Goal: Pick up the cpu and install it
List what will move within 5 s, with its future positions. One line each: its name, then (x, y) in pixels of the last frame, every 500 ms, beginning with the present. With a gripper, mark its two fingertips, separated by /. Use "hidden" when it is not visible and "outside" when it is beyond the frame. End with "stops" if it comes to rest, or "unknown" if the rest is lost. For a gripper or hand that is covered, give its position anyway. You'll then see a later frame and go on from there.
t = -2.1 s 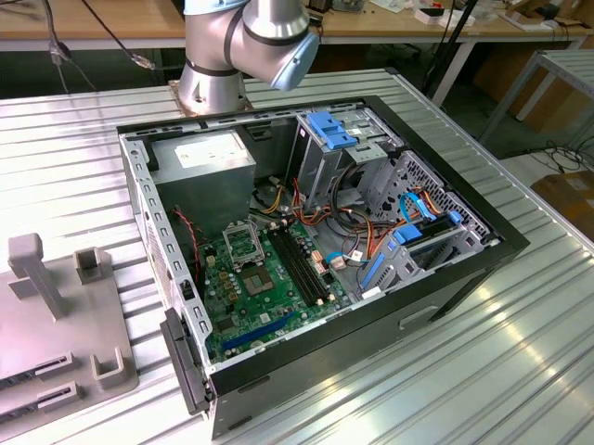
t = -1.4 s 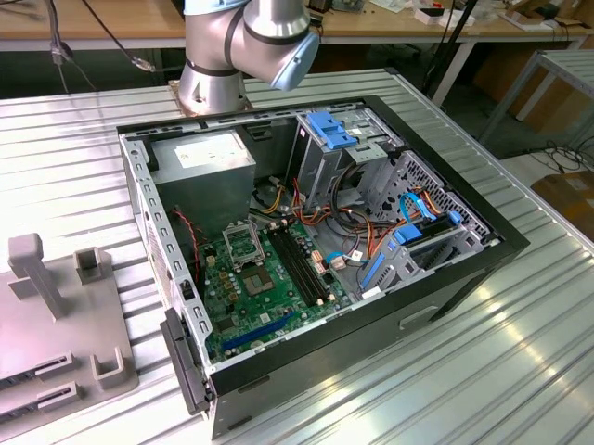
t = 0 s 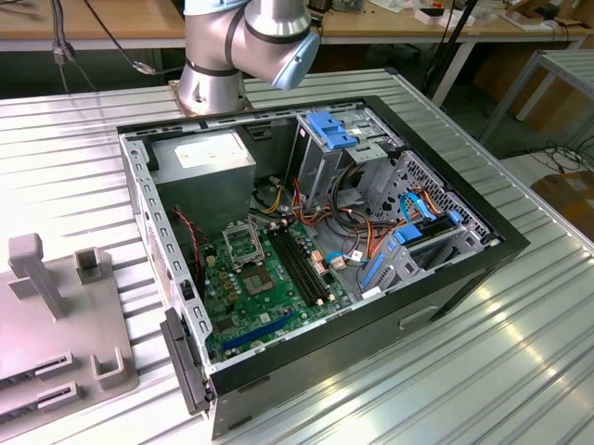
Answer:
square silver CPU chip: hidden hidden hidden hidden (0, 215) (0, 214) (2, 213) (8, 211) (15, 210) (23, 209) (31, 208)
gripper: outside outside outside (4, 214)/outside (11, 213)/outside (18, 212)/outside (28, 210)/outside (35, 208)/outside (41, 207)/outside (48, 206)/outside (56, 204)/(3, 214)

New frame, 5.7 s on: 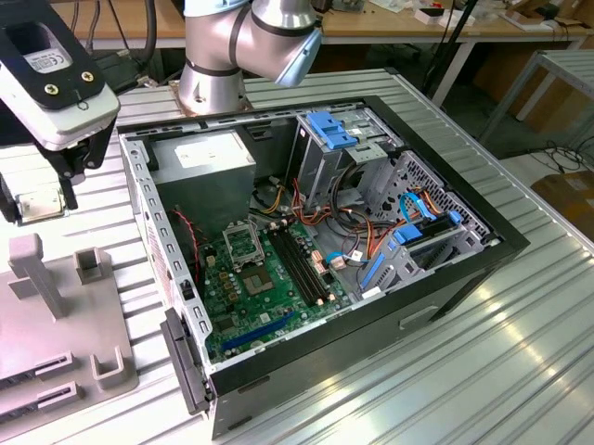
square silver CPU chip: (42, 206) (48, 205) (56, 203) (63, 202) (71, 200) (79, 199) (88, 197) (95, 196) (101, 195) (107, 194) (114, 193)
gripper: (67, 202)/(15, 212) (74, 201)/(24, 210) (80, 200)/(30, 209) (89, 198)/(40, 207) (95, 197)/(47, 206) (102, 196)/(54, 204) (109, 194)/(62, 203) (118, 193)/(72, 201) (123, 192)/(78, 201) (129, 192)/(84, 200) (135, 191)/(90, 199)

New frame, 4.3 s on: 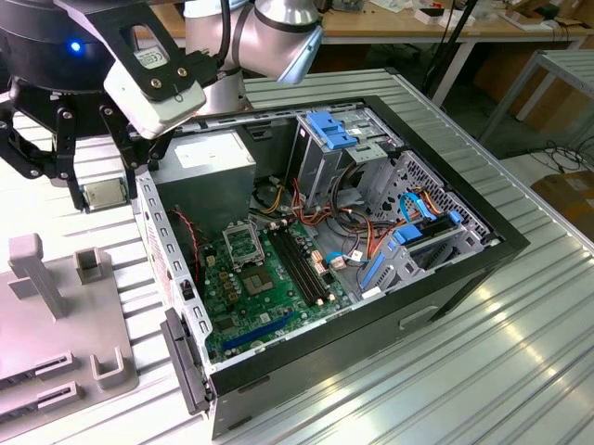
square silver CPU chip: (105, 195) (111, 194) (117, 193) (123, 192) (126, 191) (127, 191) (127, 191) (136, 189) (145, 188) (154, 186) (164, 184)
gripper: (127, 192)/(81, 200) (132, 191)/(87, 199) (139, 190)/(95, 198) (145, 189)/(101, 197) (147, 188)/(104, 197) (148, 188)/(105, 196) (148, 188)/(105, 196) (149, 188)/(106, 196) (161, 186)/(119, 193) (174, 183)/(133, 191) (183, 181)/(144, 189)

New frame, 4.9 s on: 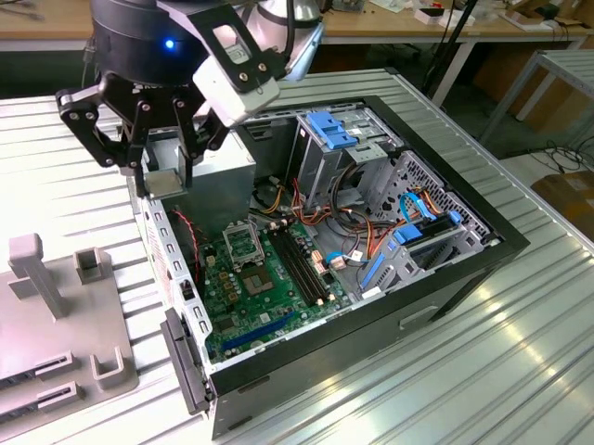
square silver CPU chip: (162, 184) (173, 183) (183, 181) (192, 179) (203, 177) (213, 175) (222, 173) (232, 172) (245, 170) (255, 168) (263, 168)
gripper: (182, 182)/(142, 189) (191, 180)/(152, 187) (201, 178)/(163, 185) (210, 176)/(173, 183) (221, 174)/(185, 181) (233, 172)/(198, 179) (238, 172)/(203, 178) (247, 170)/(213, 176) (259, 168)/(226, 174) (270, 166)/(238, 172) (277, 165)/(246, 170)

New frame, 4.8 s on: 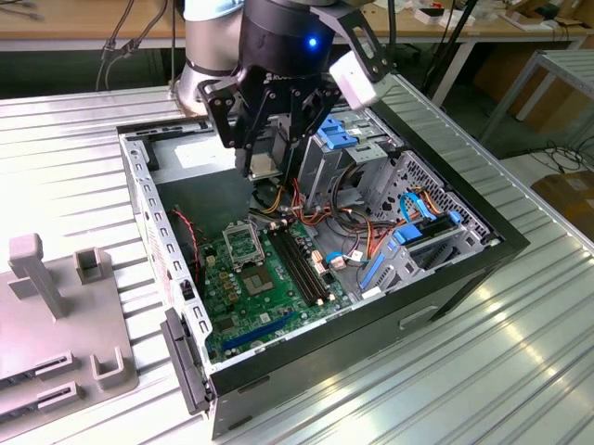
square silver CPU chip: (262, 167) (265, 169) (267, 170) (267, 172) (267, 173) (267, 175) (267, 176) (267, 178) stops
gripper: (274, 165)/(243, 171) (279, 166)/(248, 172) (280, 168)/(249, 174) (281, 170)/(249, 176) (281, 170)/(250, 176) (280, 172)/(249, 178) (280, 174)/(249, 180) (279, 175)/(249, 181) stops

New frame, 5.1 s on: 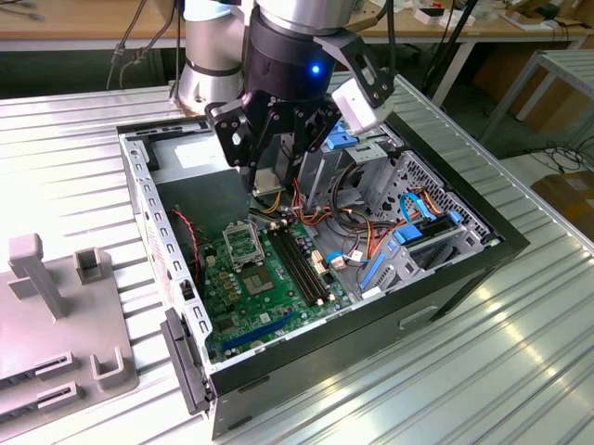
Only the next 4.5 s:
square silver CPU chip: (266, 183) (266, 184) (265, 185) (265, 190) (265, 195) (265, 200) (265, 202) stops
gripper: (278, 180)/(248, 186) (278, 181)/(248, 187) (278, 182)/(248, 189) (276, 191)/(247, 198) (277, 199)/(248, 206) (277, 199)/(248, 206) (277, 201)/(248, 208) (277, 203)/(248, 210) stops

